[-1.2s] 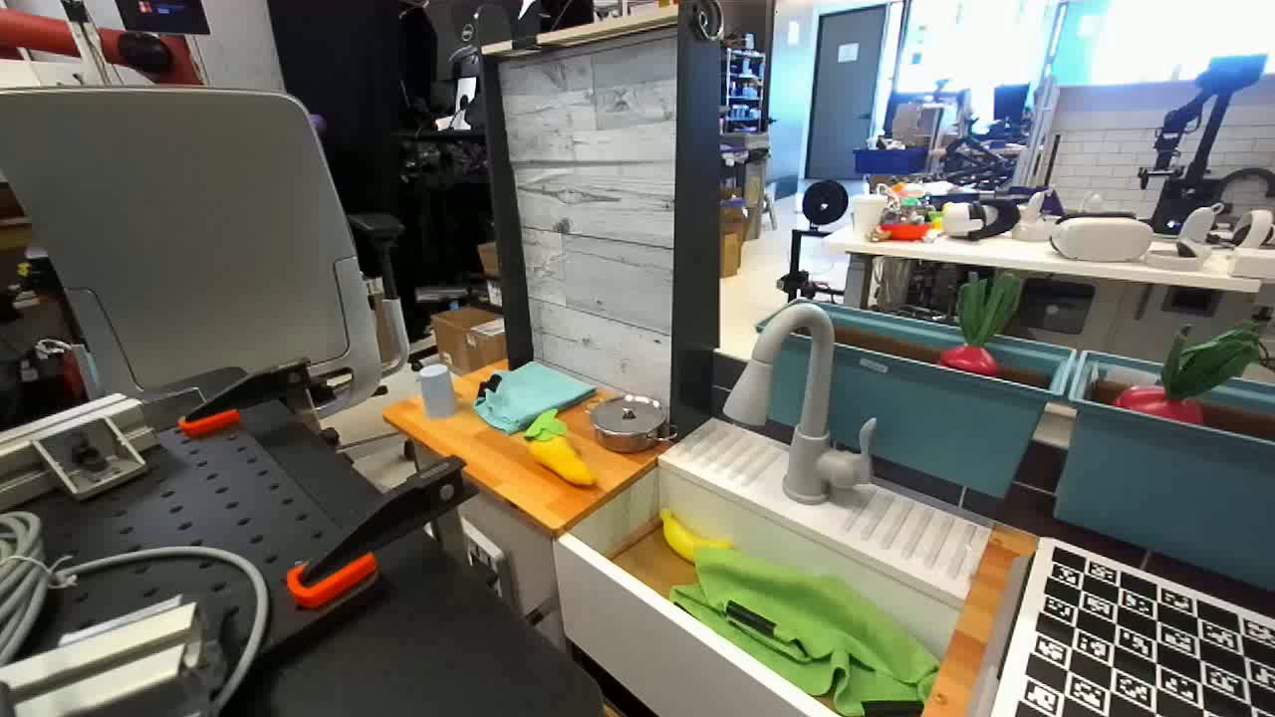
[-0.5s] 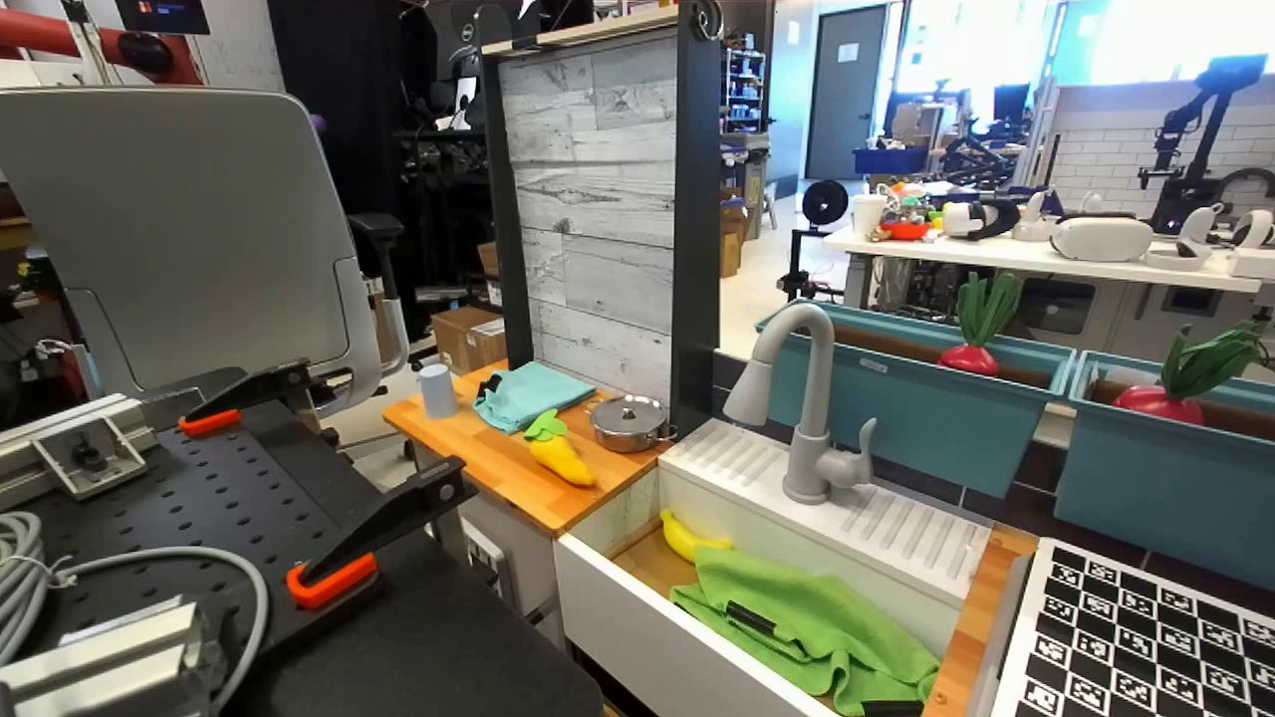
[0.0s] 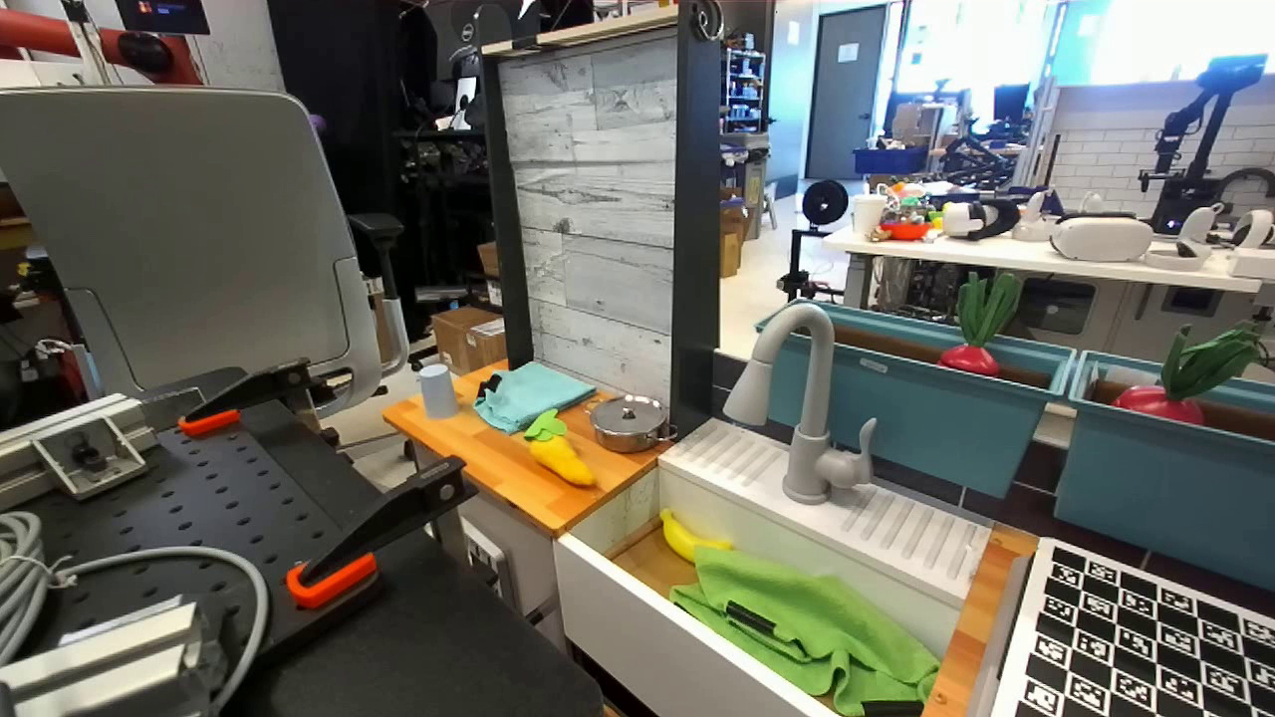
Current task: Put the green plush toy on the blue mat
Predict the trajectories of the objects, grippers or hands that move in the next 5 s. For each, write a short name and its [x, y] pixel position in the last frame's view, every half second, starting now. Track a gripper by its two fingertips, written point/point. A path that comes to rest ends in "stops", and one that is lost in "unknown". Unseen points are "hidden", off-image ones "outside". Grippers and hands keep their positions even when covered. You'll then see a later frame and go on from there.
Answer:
gripper: outside outside outside outside [459, 101]/[450, 112] [494, 256]/[518, 231] [506, 316]/[548, 287] [521, 374]/[560, 346] [529, 428]/[566, 399] [531, 458]/[567, 428] [536, 467]/[563, 442]

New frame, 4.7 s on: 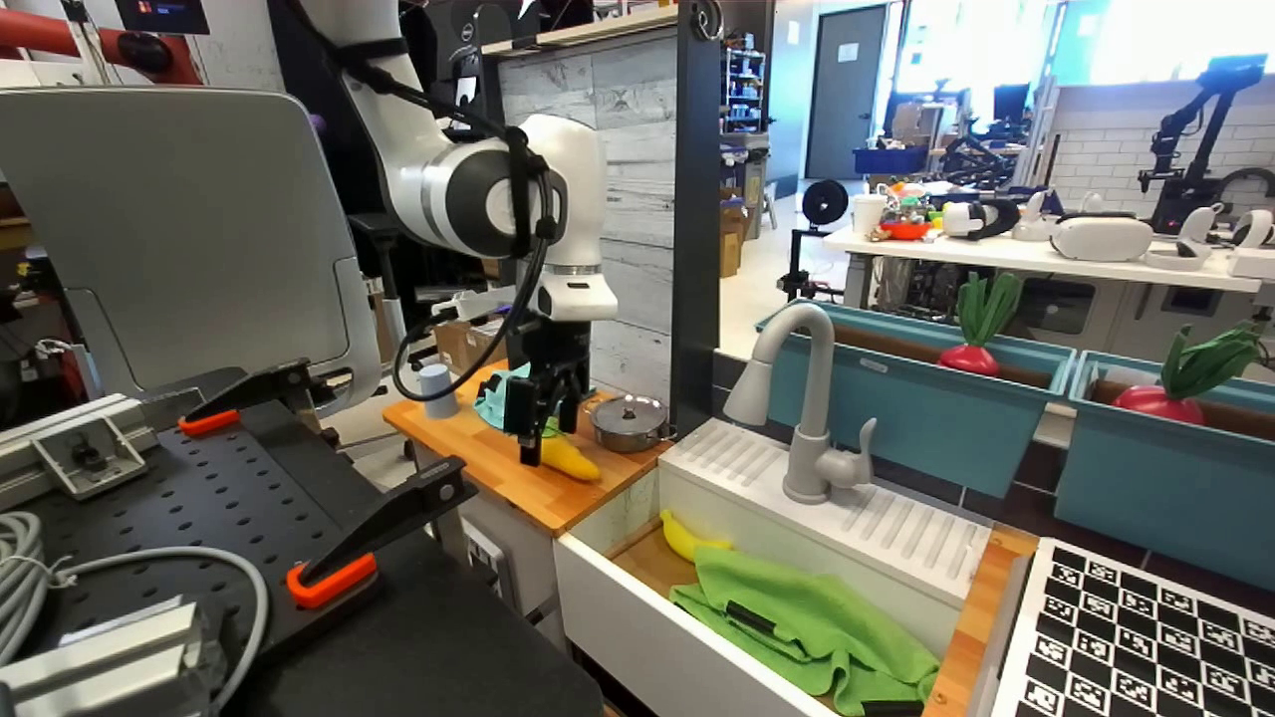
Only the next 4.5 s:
orange plush carrot with green leaves: [560, 452] [564, 452] [571, 440] [560, 402] [546, 360] [537, 354] [530, 361] [531, 375] [534, 392] [534, 394]
gripper: [531, 462]/[565, 433] [541, 466]/[561, 446] [558, 451]/[563, 445] [560, 408]/[563, 405] [544, 363]/[546, 360] [523, 349]/[524, 346] [523, 364]/[523, 361] [525, 388]/[525, 381] [525, 387]/[524, 369] [514, 372]/[508, 354]

